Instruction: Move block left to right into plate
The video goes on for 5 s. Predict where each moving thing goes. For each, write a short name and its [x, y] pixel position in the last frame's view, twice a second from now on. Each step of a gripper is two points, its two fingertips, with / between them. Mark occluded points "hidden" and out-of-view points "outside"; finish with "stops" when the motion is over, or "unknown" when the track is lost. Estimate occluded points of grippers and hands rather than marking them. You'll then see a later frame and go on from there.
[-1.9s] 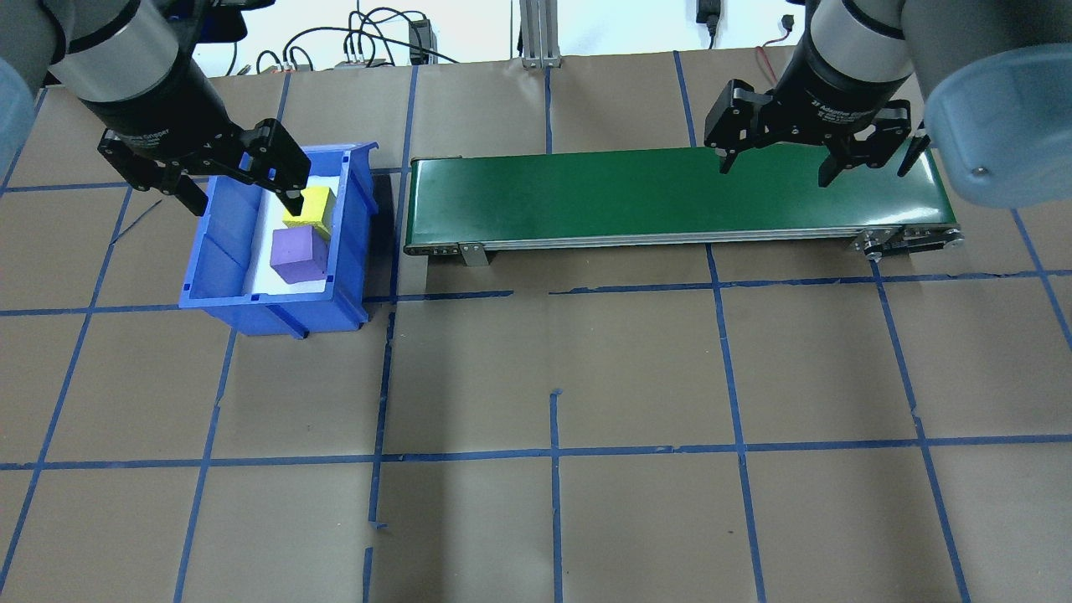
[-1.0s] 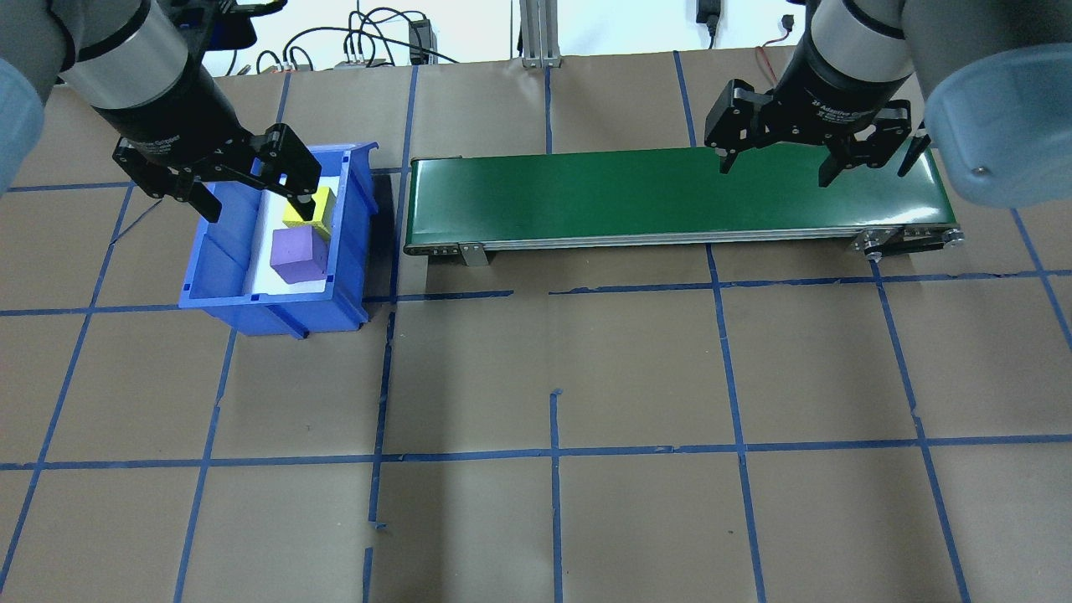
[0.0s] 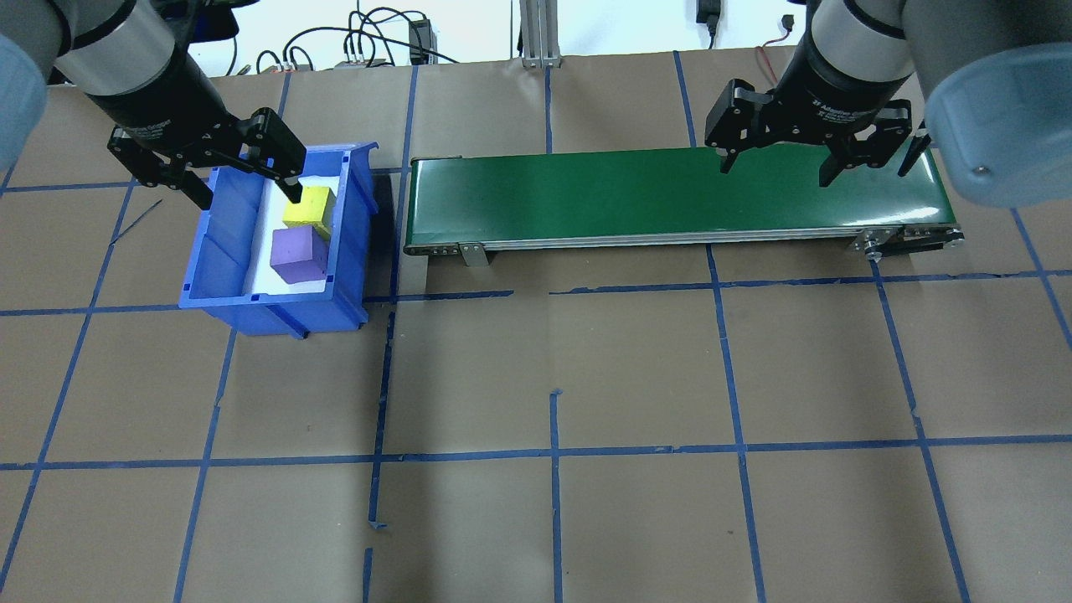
robot's left gripper: [211, 201]/[294, 195] [240, 172]/[312, 165] [251, 176]/[317, 172] [249, 209]/[312, 203] [251, 226]/[312, 220] [247, 233]/[308, 227] [245, 234]/[306, 228] [243, 236]/[304, 230] [245, 239]/[305, 232] stops

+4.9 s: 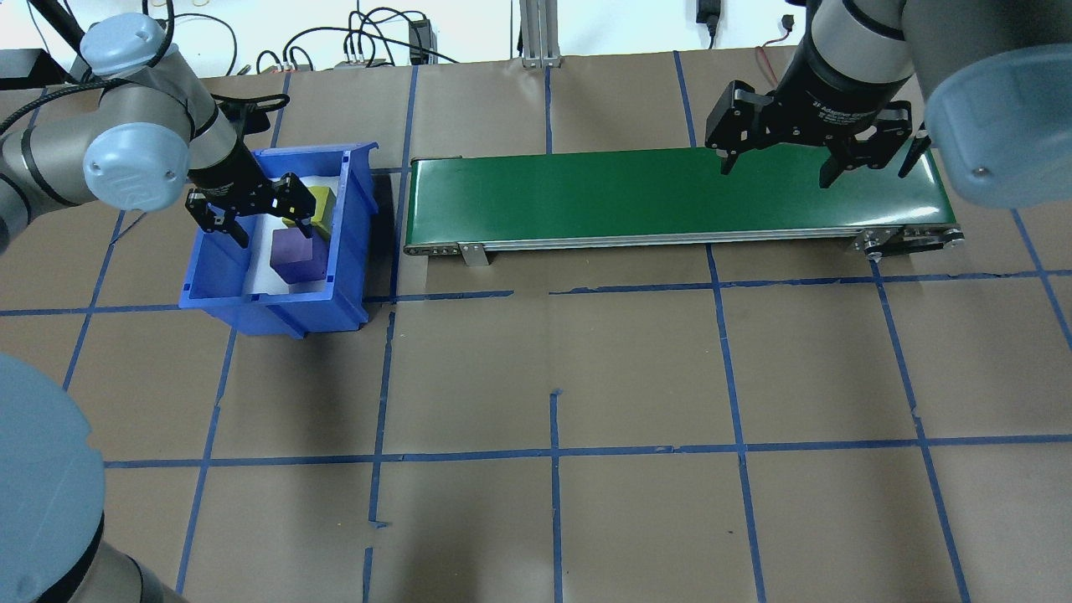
purple cube: [298, 255] [298, 255] [298, 255] [298, 255] [298, 255] [299, 253] [274, 238] [259, 201] [314, 182] [382, 173] [401, 184]
robot's left gripper: [248, 242]/[308, 234] [253, 247]/[308, 238] [253, 249]/[307, 240] [256, 243]/[310, 231] [266, 255]/[319, 240] [300, 262]/[310, 260] [272, 247]/[280, 245] [241, 208]/[251, 207] [329, 181]/[339, 180] [381, 177]/[391, 176] [397, 190]/[405, 189]

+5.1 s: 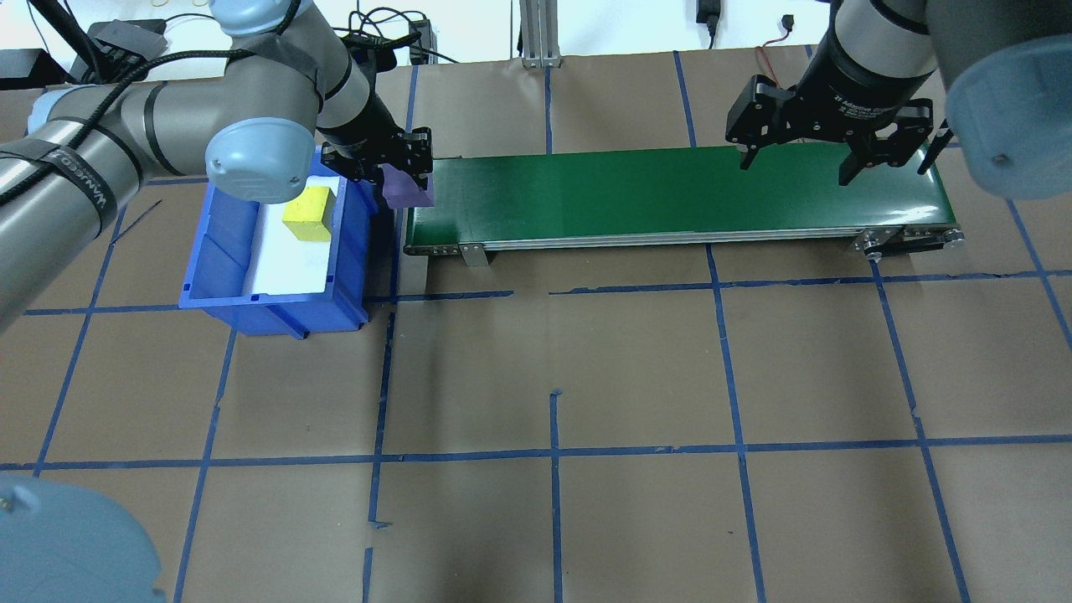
purple cube: [407, 184] [448, 184] [463, 191] [481, 190] [503, 189] [524, 188] [547, 188] [569, 187] [590, 186] [611, 184] [633, 184]
robot's left gripper: [405, 188]/[414, 187] [427, 188]/[473, 183] [430, 189]/[488, 182] [397, 169]/[461, 162] [279, 160]/[345, 157] [227, 152]/[291, 152] [263, 177]/[320, 174] [281, 189]/[335, 185] [277, 191]/[331, 186] [278, 202]/[331, 197] [297, 211]/[313, 209]
robot's right gripper: [747, 161]/[839, 176] [749, 167]/[840, 182] [749, 168]/[840, 183] [749, 168]/[840, 183] [749, 168]/[839, 183] [749, 168]/[839, 183] [749, 168]/[839, 183] [748, 168]/[839, 183] [749, 171]/[839, 186] [722, 216]/[802, 229] [715, 178]/[788, 186]

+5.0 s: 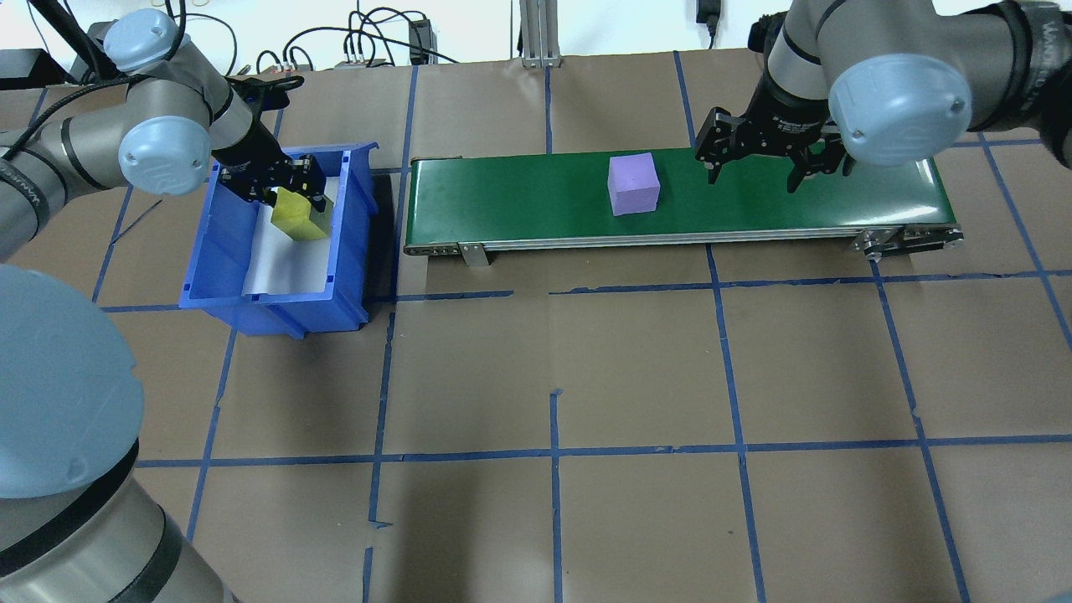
purple cube: [633, 184] [656, 183] [680, 183] [702, 181] [726, 181] [745, 183] [854, 168] hidden hidden hidden hidden
yellow cube: [301, 213] [282, 193] [298, 168] [381, 174] [453, 190] [449, 181] [466, 191] [489, 189] [512, 188] [534, 188] [556, 186]
robot's left gripper: [297, 211]/[313, 209] [279, 192]/[294, 191] [293, 160]/[311, 158] [375, 167]/[394, 167] [448, 185]/[468, 186] [421, 172]/[479, 172] [415, 181]/[476, 180] [346, 180]/[419, 176] [263, 201]/[348, 200] [225, 175]/[314, 177] [203, 186]/[295, 187]
robot's right gripper: [715, 178]/[788, 186] [709, 142]/[773, 158] [703, 139]/[762, 153] [696, 160]/[753, 167] [696, 175]/[746, 174] [731, 189]/[752, 187] [880, 172]/[899, 171] outside outside outside outside

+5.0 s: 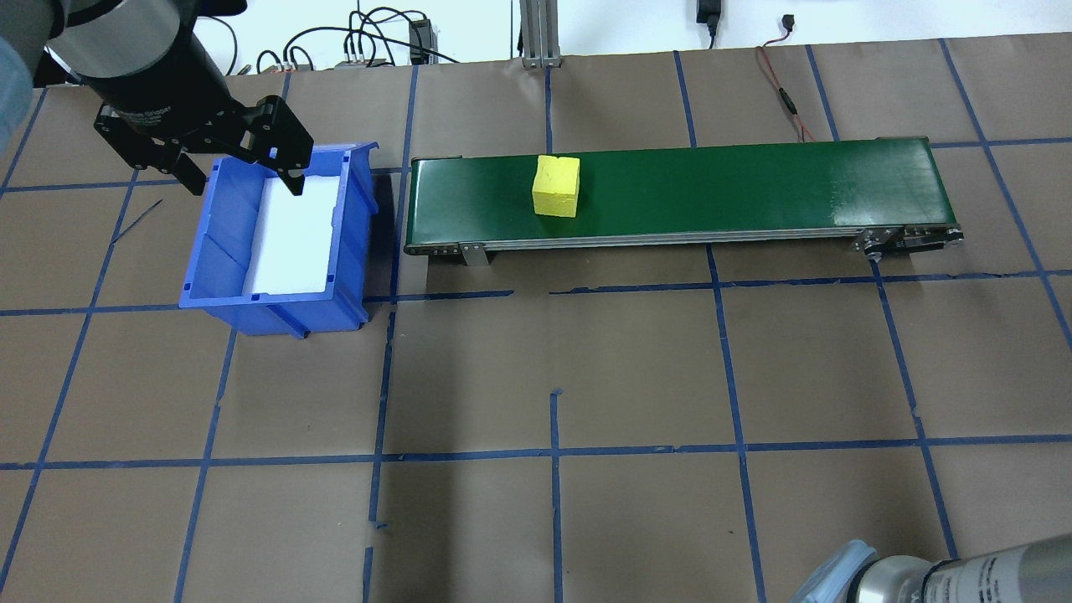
yellow cube: [556, 186] [579, 186] [603, 184] [628, 184] [650, 183] [686, 182] [792, 178] [1021, 219] hidden hidden hidden
robot's right gripper: outside [979, 189]/[1057, 191] [734, 162]/[802, 177] [634, 126]/[686, 157] [623, 155]/[669, 184] [660, 184]/[681, 191] [778, 167]/[803, 170] [1021, 208]/[1054, 206] outside outside outside

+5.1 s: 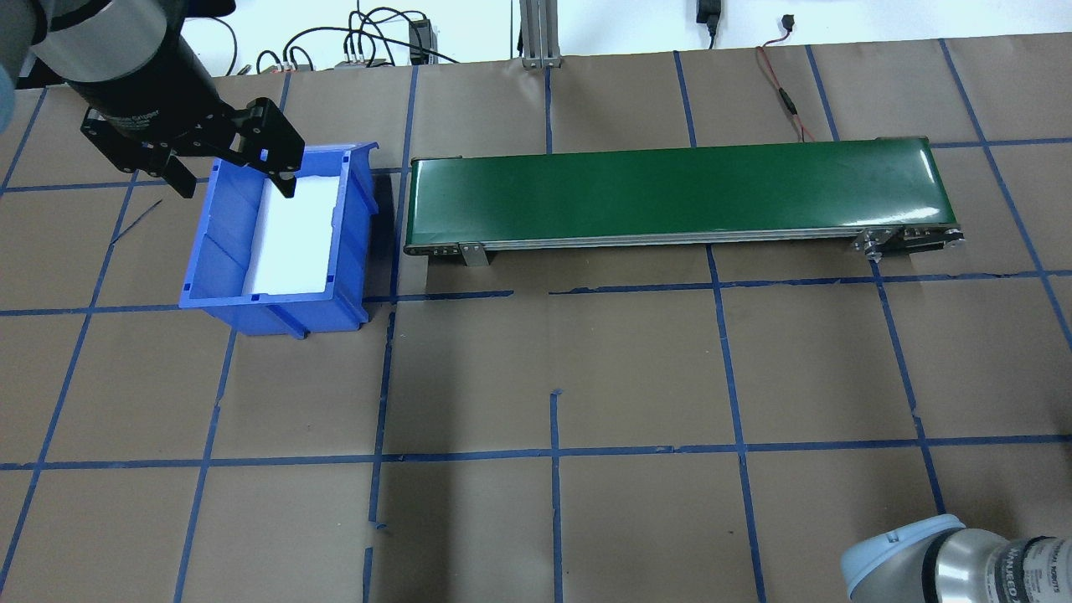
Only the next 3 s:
robot's right gripper: outside outside outside [838, 171]/[933, 183] [695, 169]/[786, 186] [712, 175]/[805, 185] [712, 180]/[805, 189]

